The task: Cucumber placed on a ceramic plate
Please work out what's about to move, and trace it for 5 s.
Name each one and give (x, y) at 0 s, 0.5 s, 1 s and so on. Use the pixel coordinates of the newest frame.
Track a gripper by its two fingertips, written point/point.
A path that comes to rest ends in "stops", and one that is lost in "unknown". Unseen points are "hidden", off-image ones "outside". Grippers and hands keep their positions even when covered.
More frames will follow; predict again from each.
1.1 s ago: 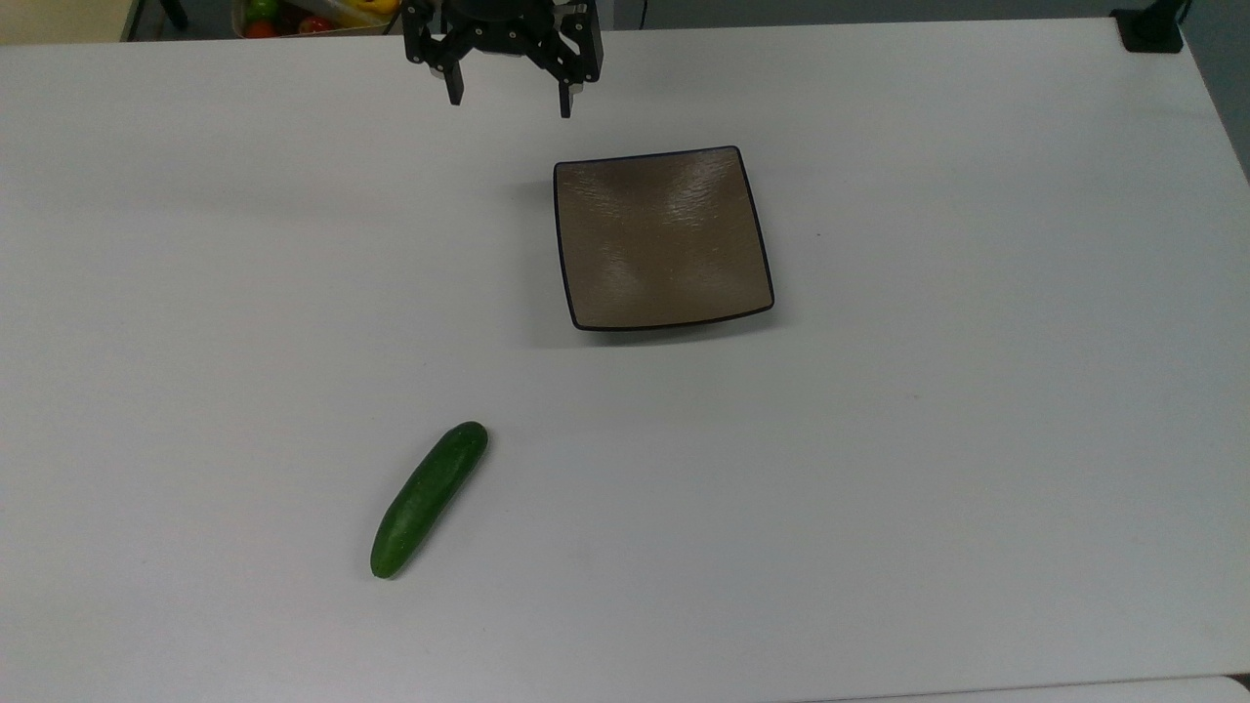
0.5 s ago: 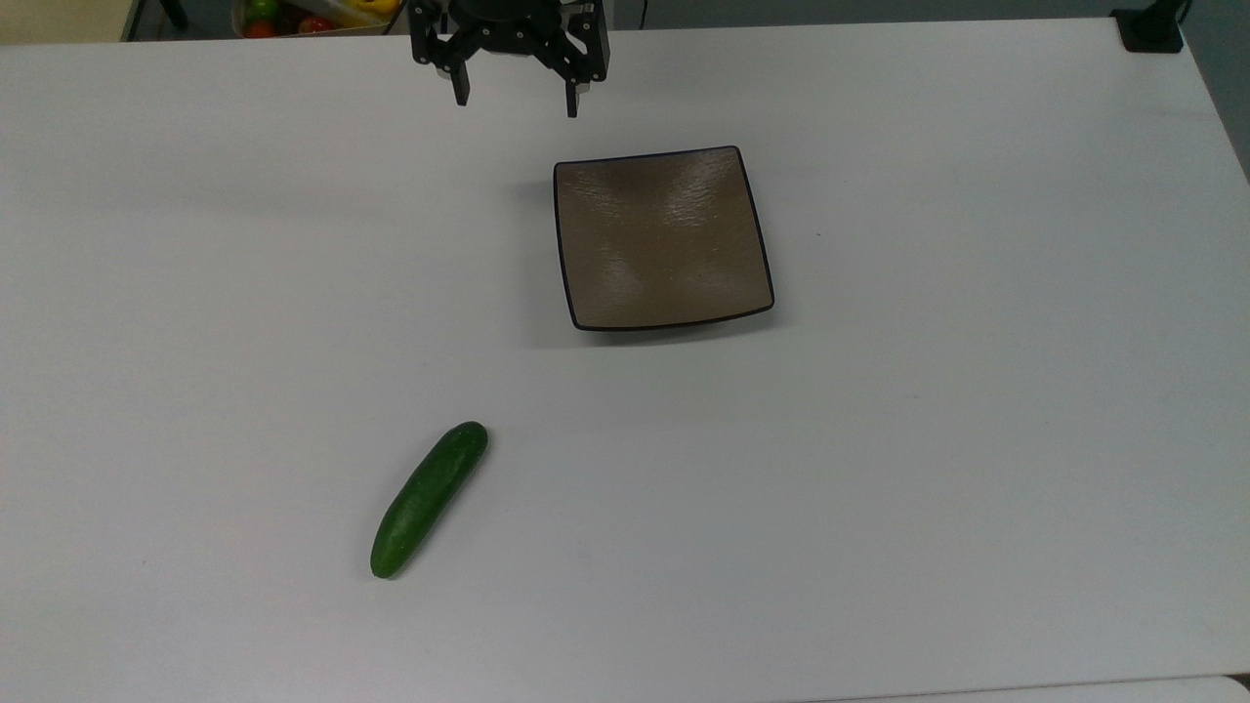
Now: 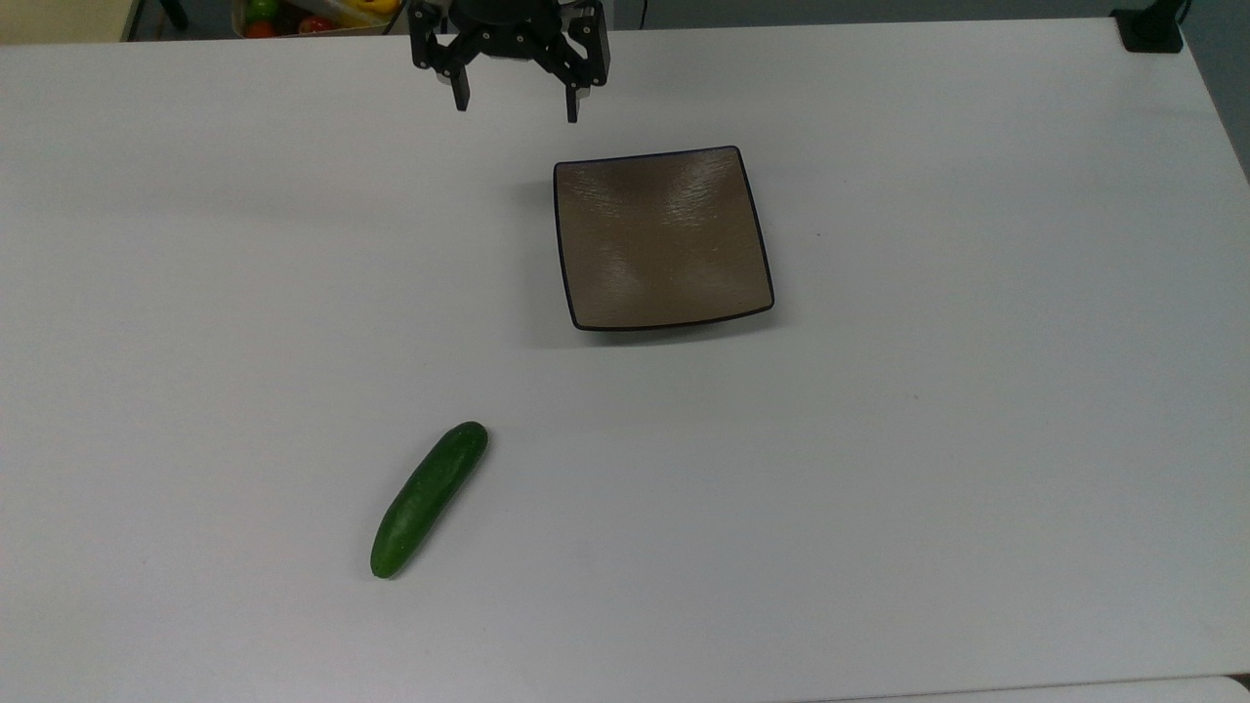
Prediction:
green cucumber: (426, 498) (426, 498) (426, 498) (426, 498) (426, 498) (422, 496) (414, 493) (382, 462) (465, 348) (572, 278) (588, 264)
gripper: (468, 104)/(568, 114) (466, 170)/(566, 184) (468, 269)/(560, 299) (424, 352)/(508, 393) (387, 417)/(464, 464) (394, 449)/(469, 493) (413, 471)/(448, 493) (384, 444)/(420, 468) (458, 325)/(498, 344) (556, 258)/(597, 272) (570, 244)/(613, 258)

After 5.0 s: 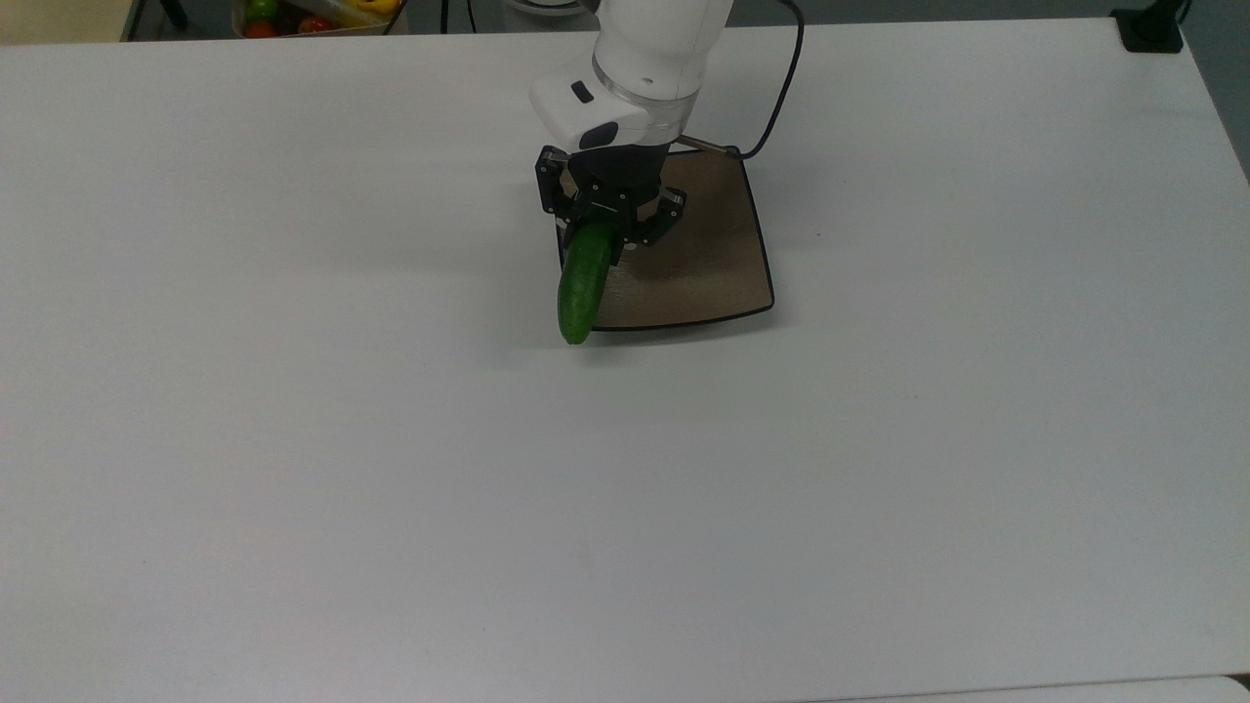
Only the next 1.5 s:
green cucumber: (588, 264) (662, 264) (663, 259) (654, 251)
gripper: (570, 243)/(613, 258) (553, 227)/(637, 255) (552, 178)/(639, 196) (480, 96)/(576, 99)

